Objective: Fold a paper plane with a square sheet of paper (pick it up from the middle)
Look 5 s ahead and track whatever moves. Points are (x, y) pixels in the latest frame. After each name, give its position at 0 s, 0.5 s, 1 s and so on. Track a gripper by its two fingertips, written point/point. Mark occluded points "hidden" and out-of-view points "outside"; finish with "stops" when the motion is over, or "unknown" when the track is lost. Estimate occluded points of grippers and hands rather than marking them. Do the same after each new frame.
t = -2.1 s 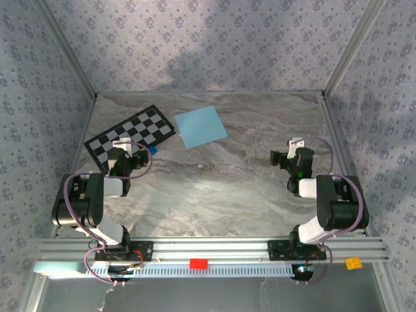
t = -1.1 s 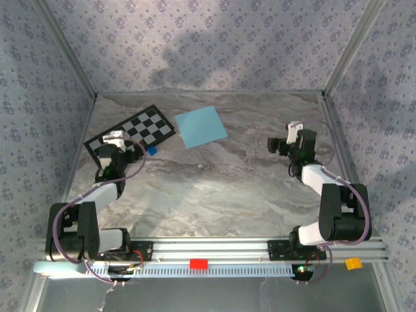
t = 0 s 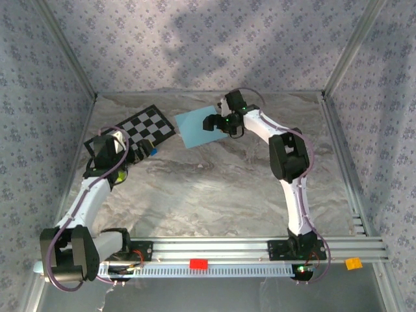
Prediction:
light blue paper sheet: (200, 127) (202, 127) (206, 150) (208, 164) (208, 169) (206, 172) (205, 174) (204, 176) stops
robot's left gripper: (134, 155)/(150, 145) (137, 158)/(154, 148) (144, 163)/(159, 153) (146, 171)/(162, 159) (142, 172)/(160, 162) (149, 172)/(164, 163) (168, 175)/(186, 169) (191, 173)/(211, 172) (193, 175)/(214, 173) stops
robot's right gripper: (205, 128)/(221, 131) (202, 133)/(218, 136) (206, 154)/(224, 159) (203, 168)/(221, 175) (202, 162)/(219, 168) (198, 172)/(215, 178) (223, 156)/(242, 165) (236, 163)/(256, 172) (240, 164)/(259, 173) (238, 166)/(257, 175) (238, 167)/(256, 176)

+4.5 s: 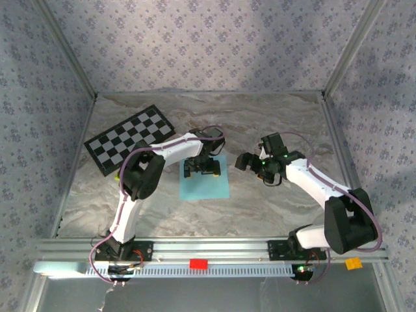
light blue paper sheet: (204, 177) (204, 177) (206, 177) (208, 177) (217, 175) (227, 172) (229, 174) (229, 176) (227, 178) stops
robot's left gripper: (192, 177)/(213, 176) (193, 178)/(213, 176) (194, 177)/(213, 176) (203, 175)/(210, 175) (223, 166)/(229, 164) (225, 170)/(230, 167) (223, 173)/(228, 169) (218, 179)/(226, 176) (214, 178)/(225, 175) stops
robot's right gripper: (238, 166)/(257, 175) (238, 167)/(256, 176) (238, 167)/(256, 177) (241, 162)/(259, 172) (251, 158)/(269, 169) (246, 156)/(260, 167) (243, 158)/(257, 169) (241, 160)/(256, 170) stops

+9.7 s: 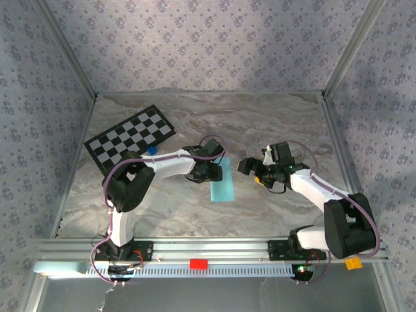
robot's left gripper: (206, 179)/(218, 178) (205, 179)/(218, 178) (205, 179)/(218, 178) (206, 179)/(218, 178) (206, 179)/(218, 178) (205, 179)/(218, 178) (205, 179)/(218, 179) (206, 179)/(219, 178) (215, 167)/(219, 166) (219, 175)/(219, 175) (215, 181)/(215, 181)
robot's right gripper: (239, 169)/(254, 179) (238, 171)/(253, 180) (234, 176)/(245, 181) (234, 176)/(242, 180) (232, 179)/(232, 179) (231, 177)/(232, 177) (226, 178)/(226, 178) stops

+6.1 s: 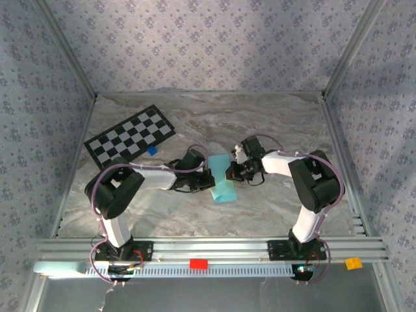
robot's left gripper: (214, 185)/(214, 185) (218, 186)/(218, 186) (215, 189)/(215, 189) (217, 189)/(217, 189) (214, 194)/(214, 194) (215, 198)/(215, 198) (214, 198)/(215, 198) (216, 199)/(216, 199) (212, 204)/(213, 204) (214, 171)/(214, 171) (212, 176)/(213, 176)

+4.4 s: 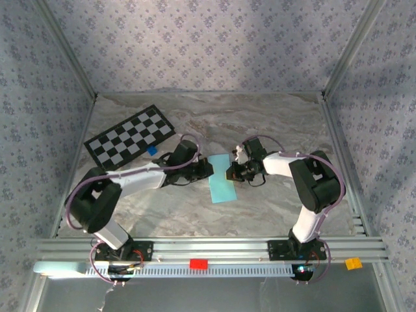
robot's left gripper: (213, 172)/(213, 172) (213, 175)/(213, 174) (212, 175)/(212, 175) (211, 169)/(211, 168) (211, 165)/(211, 165) (209, 164)/(209, 164) (206, 162)/(206, 162) (200, 155)/(200, 155) (211, 153)/(211, 153) (211, 165)/(211, 165) (206, 159)/(206, 159)

